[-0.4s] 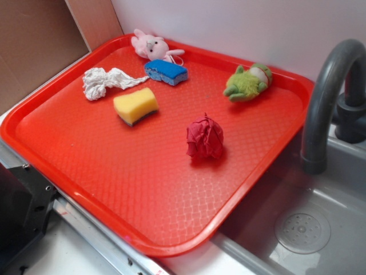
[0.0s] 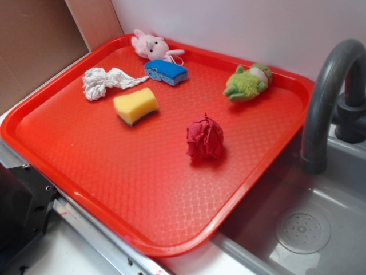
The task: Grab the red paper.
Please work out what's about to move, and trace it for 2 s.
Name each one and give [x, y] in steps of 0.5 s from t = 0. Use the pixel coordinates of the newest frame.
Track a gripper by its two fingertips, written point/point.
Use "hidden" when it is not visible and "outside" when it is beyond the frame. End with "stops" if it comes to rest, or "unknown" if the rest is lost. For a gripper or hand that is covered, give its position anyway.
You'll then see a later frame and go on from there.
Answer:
black robot gripper: outside [39, 54]/[33, 34] [117, 89]/[110, 67] [178, 128]/[174, 102] [211, 166]/[208, 135]

